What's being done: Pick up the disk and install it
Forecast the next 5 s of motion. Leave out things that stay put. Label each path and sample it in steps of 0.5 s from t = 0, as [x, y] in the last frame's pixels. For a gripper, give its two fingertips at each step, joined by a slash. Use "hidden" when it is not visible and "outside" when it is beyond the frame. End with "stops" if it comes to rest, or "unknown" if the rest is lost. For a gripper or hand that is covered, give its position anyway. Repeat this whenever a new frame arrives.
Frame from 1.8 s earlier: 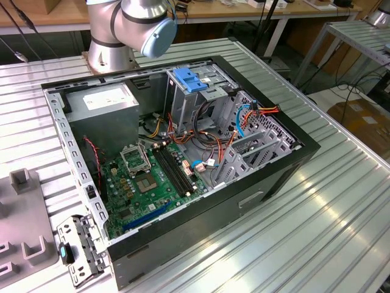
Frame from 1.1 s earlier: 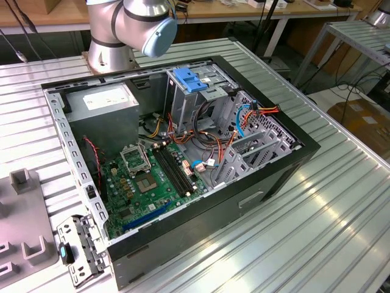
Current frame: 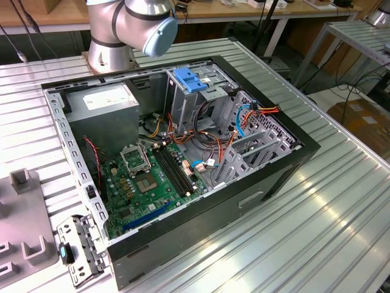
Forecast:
hard disk in blue caddy: hidden hidden hidden [2, 101] [3, 99] [5, 94] [7, 89] [9, 82] [10, 77] [11, 73] [13, 69]

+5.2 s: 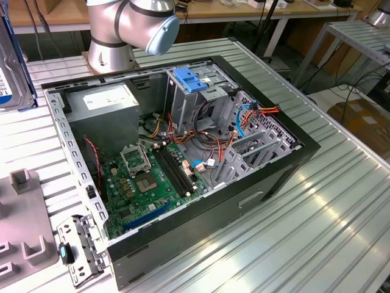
hard disk in blue caddy: [13, 69] [15, 67] [19, 63] [23, 60] [28, 59] [34, 58] [40, 56] [46, 55] [54, 54] [63, 52] [69, 54]
gripper: outside outside outside outside outside outside outside/[2, 44] [12, 32]/[15, 43] [23, 31]/[27, 41] [34, 30]/[38, 40] [41, 31]/[46, 41]

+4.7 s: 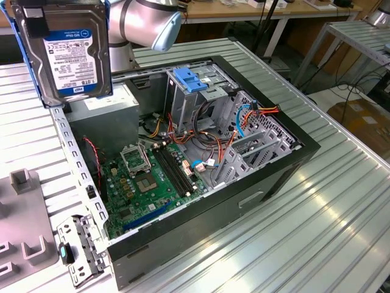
hard disk in blue caddy: [66, 51] [71, 55] [78, 57] [90, 57] [102, 56] [115, 56] [122, 55] [125, 55] [129, 54] [133, 54] [134, 54]
gripper: [38, 30]/[43, 40] [44, 33]/[49, 44] [52, 36]/[57, 47] [67, 36]/[72, 46] [81, 35]/[87, 45] [95, 34]/[102, 44] [108, 33]/[115, 43] [112, 33]/[119, 42] stops

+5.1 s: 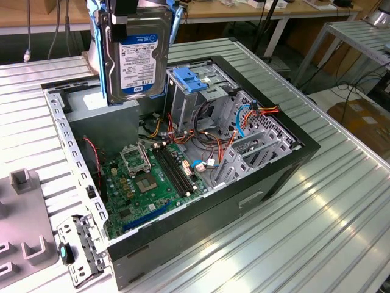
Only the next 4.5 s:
hard disk in blue caddy: [134, 54] [137, 58] [142, 64] [147, 71] [161, 71] [175, 72] [190, 72] [197, 72] [205, 80] [213, 89]
gripper: [113, 33]/[120, 42] [115, 35]/[122, 44] [120, 42]/[127, 52] [126, 51]/[134, 61] [140, 54]/[148, 65] [156, 53]/[165, 63] [173, 52]/[182, 61] [181, 53]/[190, 63] [191, 64]/[201, 74] [197, 69]/[208, 80]

